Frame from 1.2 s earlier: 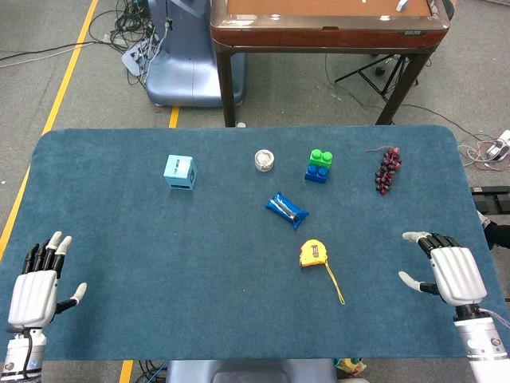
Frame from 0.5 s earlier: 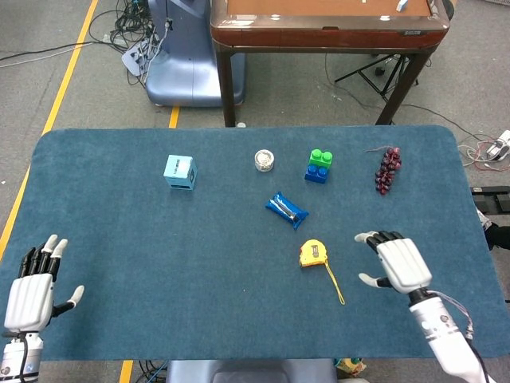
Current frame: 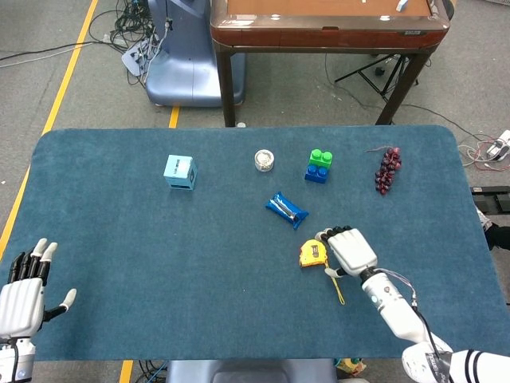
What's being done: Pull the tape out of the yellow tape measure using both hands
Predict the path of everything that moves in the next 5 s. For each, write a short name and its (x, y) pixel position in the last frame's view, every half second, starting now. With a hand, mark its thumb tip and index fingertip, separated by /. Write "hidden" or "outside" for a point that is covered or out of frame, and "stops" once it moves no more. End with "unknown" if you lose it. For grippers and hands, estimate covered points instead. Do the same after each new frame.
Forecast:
yellow tape measure: (313, 254) (313, 254) (312, 253) (303, 248) (284, 239) (247, 234) (229, 231) (221, 231) (215, 231) (210, 231) (210, 231)
left robot hand: (74, 290)/(55, 244) (72, 292)/(53, 245) (73, 292)/(54, 245) (87, 281)/(70, 234) (115, 255)/(103, 206) (163, 247)/(155, 199) (190, 247)/(184, 199) (196, 244)/(189, 198) (199, 243)/(193, 197) (201, 242)/(194, 196) (196, 239)/(186, 194)
right robot hand: (326, 271)/(317, 237) (323, 268)/(313, 234) (318, 266)/(308, 235) (306, 260)/(298, 231) (286, 252)/(280, 222) (249, 247)/(245, 215) (231, 243)/(227, 211) (224, 243)/(221, 211) (217, 243)/(215, 212) (212, 244)/(210, 212) (213, 244)/(210, 212)

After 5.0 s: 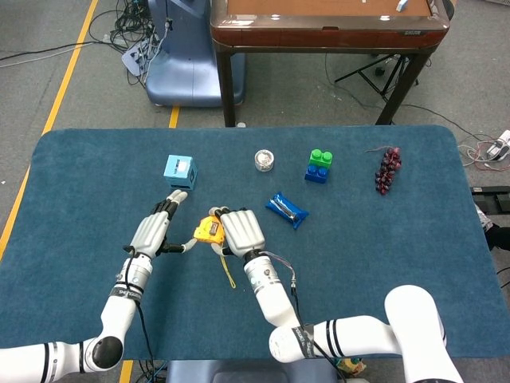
yellow tape measure: (210, 231) (211, 231) (213, 231) (215, 231) (217, 231) (218, 229) (219, 227) (220, 225) (222, 224) (234, 227) (253, 231)
left robot hand: (196, 239)/(186, 194) (192, 236)/(182, 192) (188, 233)/(177, 190) (180, 228)/(167, 186) (171, 225)/(160, 188) (168, 223)/(162, 199) (166, 220)/(165, 214) (164, 219)/(164, 215) (163, 219)/(164, 215) (159, 221)/(161, 218) (153, 222)/(156, 219)
right robot hand: (213, 244)/(210, 212) (214, 244)/(212, 212) (216, 244)/(213, 213) (217, 244)/(215, 213) (219, 244)/(217, 213) (221, 242)/(218, 211) (221, 240)/(219, 209) (223, 238)/(220, 208) (224, 238)/(222, 206) (237, 240)/(234, 209) (256, 243)/(253, 213)

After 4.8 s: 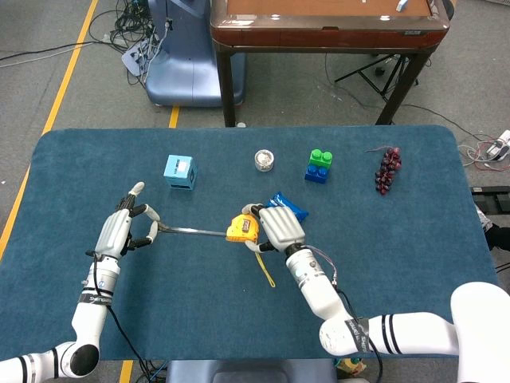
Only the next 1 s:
yellow tape measure: (243, 229) (269, 233) (296, 240)
left robot hand: (156, 223)/(159, 219) (149, 222)/(151, 219) (139, 225)/(141, 222)
right robot hand: (246, 242)/(243, 211) (272, 246)/(269, 215) (300, 254)/(296, 223)

